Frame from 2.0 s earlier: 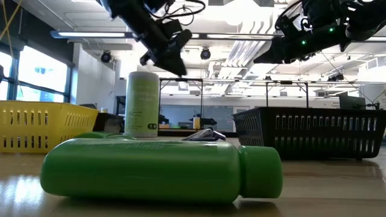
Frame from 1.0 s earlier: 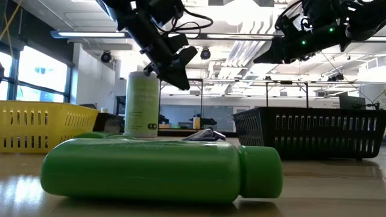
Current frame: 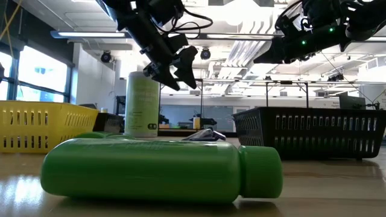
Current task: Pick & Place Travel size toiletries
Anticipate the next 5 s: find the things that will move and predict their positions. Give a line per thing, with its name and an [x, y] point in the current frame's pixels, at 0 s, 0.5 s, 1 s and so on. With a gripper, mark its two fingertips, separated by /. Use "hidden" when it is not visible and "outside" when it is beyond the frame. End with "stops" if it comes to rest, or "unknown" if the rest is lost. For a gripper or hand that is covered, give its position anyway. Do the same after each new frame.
robot's left gripper: [179, 89]/[195, 88] [178, 89]/[196, 87] [181, 99]/[199, 97] [184, 112]/[203, 106] [186, 133]/[205, 129] [189, 141]/[209, 138] [188, 141]/[208, 140] [188, 141]/[208, 140] [188, 142]/[207, 140] [189, 142]/[205, 141] [189, 143]/[203, 142]

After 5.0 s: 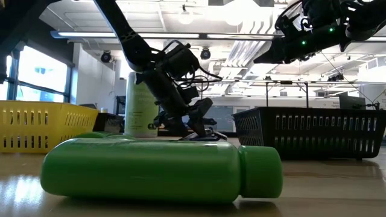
robot's left gripper: [189, 143]/[203, 142] [191, 143]/[202, 142] [191, 143]/[202, 142] [191, 143]/[202, 142] [192, 142]/[202, 141] [194, 111]/[204, 109] [189, 118]/[200, 115] [189, 119]/[204, 113] [189, 124]/[204, 119] [191, 137]/[207, 133] [184, 139]/[200, 140]

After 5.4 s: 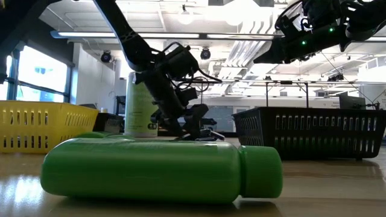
black toiletry tube: [194, 136] [193, 136] [192, 135] [193, 125] [196, 110] [194, 87] [185, 63] [178, 59] [175, 60] [173, 60] [171, 60]
robot's left gripper: [183, 139]/[197, 141] [184, 140]/[198, 142] [186, 141]/[196, 142] [187, 141]/[195, 142] [188, 133]/[196, 133] [196, 84]/[202, 81] [189, 68]/[191, 59] [181, 65]/[181, 54] [178, 66]/[178, 54] [174, 69]/[174, 57] [171, 69]/[171, 55]
robot's right gripper: [253, 61]/[253, 61] [253, 61]/[253, 61] [253, 61]/[253, 61] [253, 62]/[253, 62] [253, 62]/[253, 62] [253, 62]/[253, 62] [248, 49]/[248, 49] [239, 43]/[239, 43] [224, 43]/[224, 45] [210, 50]/[212, 50] [186, 55]/[187, 53]

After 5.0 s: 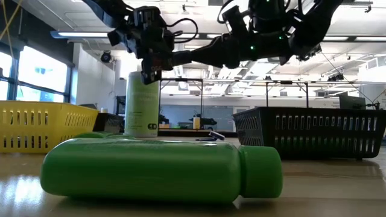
black toiletry tube: [171, 60] [171, 60] [171, 58] [172, 60] [172, 61] [172, 61] [172, 61] [174, 62] [176, 62] [210, 39] [245, 44]
robot's left gripper: [171, 69]/[171, 55] [171, 69]/[171, 55] [172, 68]/[171, 54] [172, 71]/[172, 57] [172, 70]/[172, 57] [172, 70]/[172, 57] [173, 72]/[173, 59] [174, 74]/[174, 58] [188, 59]/[187, 41] [197, 41]/[196, 25] [196, 46]/[196, 31]
robot's right gripper: [186, 55]/[187, 53] [185, 58]/[185, 55] [185, 58]/[185, 55] [185, 55]/[184, 53] [185, 55]/[184, 53] [185, 55]/[184, 54] [185, 55]/[184, 54] [185, 55]/[184, 54] [191, 54]/[191, 54] [224, 32]/[223, 35] [266, 25]/[263, 31]

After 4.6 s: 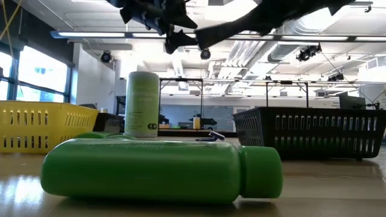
black toiletry tube: [217, 34] [252, 47] [262, 76] [273, 104] [273, 106] hidden hidden hidden hidden hidden hidden
robot's left gripper: [197, 43]/[196, 28] [196, 46]/[196, 31] [196, 47]/[196, 32] [195, 48]/[196, 34] [194, 50]/[195, 36] [194, 50]/[195, 37] [194, 50]/[195, 37] [194, 51]/[195, 38] [188, 60]/[191, 48] [188, 76]/[195, 66] [184, 106]/[194, 100]
robot's right gripper: [233, 23]/[231, 26] [270, 29]/[266, 35] [275, 70]/[273, 76] [283, 89]/[282, 95] [282, 91]/[282, 98] [276, 82]/[275, 90] [250, 49]/[252, 53] [248, 47]/[248, 47] [253, 47]/[253, 47] [254, 53]/[254, 53] [255, 55]/[255, 55]

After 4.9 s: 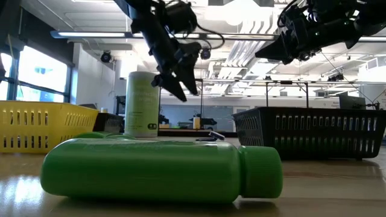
robot's left gripper: [185, 101]/[195, 94] [181, 117]/[193, 116] [192, 124]/[205, 124] [193, 131]/[206, 132] [193, 140]/[206, 142] [194, 143]/[207, 145] [196, 144]/[205, 145] [198, 144]/[202, 145] [199, 145]/[201, 145] [200, 144]/[202, 144] [204, 126]/[205, 126]

